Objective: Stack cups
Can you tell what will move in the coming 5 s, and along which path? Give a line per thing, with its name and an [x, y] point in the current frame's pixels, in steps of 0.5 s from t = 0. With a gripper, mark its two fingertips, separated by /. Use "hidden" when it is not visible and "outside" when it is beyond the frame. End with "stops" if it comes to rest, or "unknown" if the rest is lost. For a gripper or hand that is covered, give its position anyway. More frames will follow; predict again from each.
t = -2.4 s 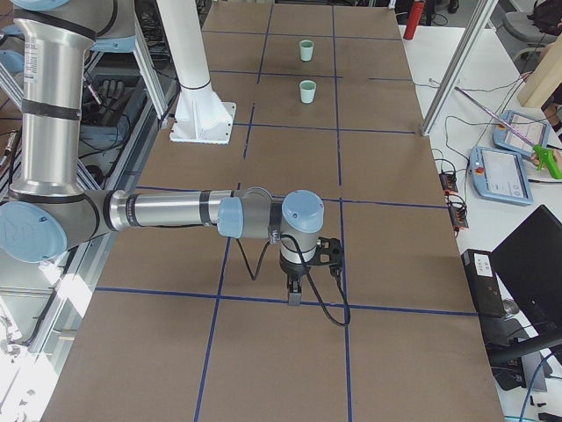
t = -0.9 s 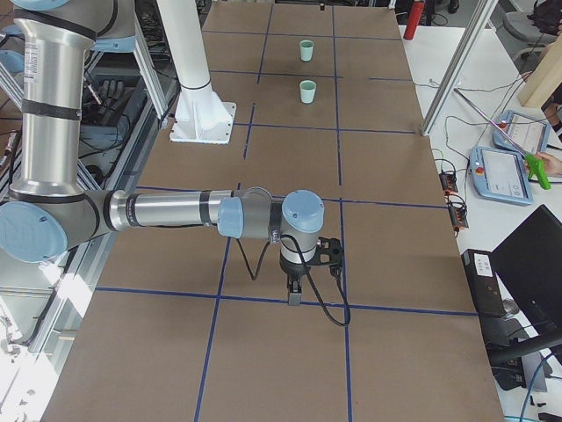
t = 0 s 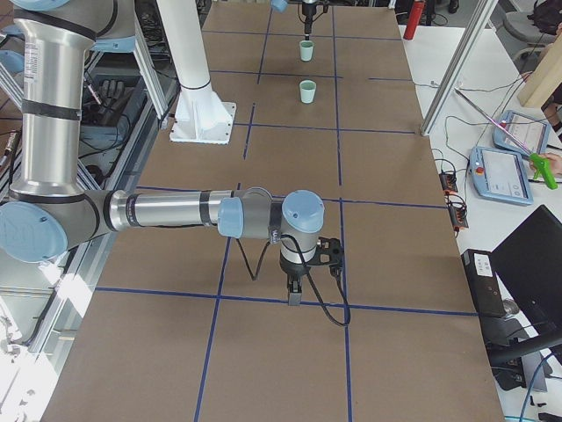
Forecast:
pale green cup: [306, 50] [306, 50] [306, 50] [306, 51] [313, 40] [321, 26] [329, 13] [322, 34] [315, 54] [311, 70] [312, 76]
robot's left gripper: [309, 36]/[307, 43] [311, 39]/[308, 46] [308, 43]/[306, 50] [307, 48]/[306, 50] [309, 41]/[309, 41] [328, 11]/[328, 11] [327, 11]/[327, 11] [313, 42]/[314, 42] [310, 61]/[310, 61] [311, 68]/[311, 69] [311, 72]/[311, 73]

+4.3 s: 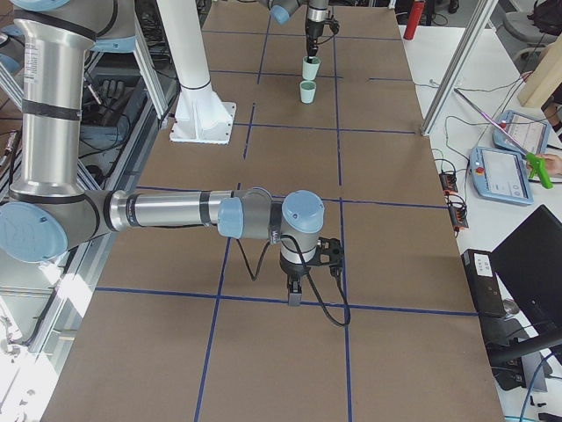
pale green cup: [311, 68] [313, 73] [310, 81] [307, 88] stops
robot's left gripper: [309, 66]/[309, 66] [311, 71]/[311, 72] [310, 73]/[310, 73] [309, 71]/[310, 75] [314, 57]/[316, 64] [335, 27]/[334, 34] [341, 2]/[337, 11] outside/[329, 4] outside outside/[314, 2] outside/[314, 1]

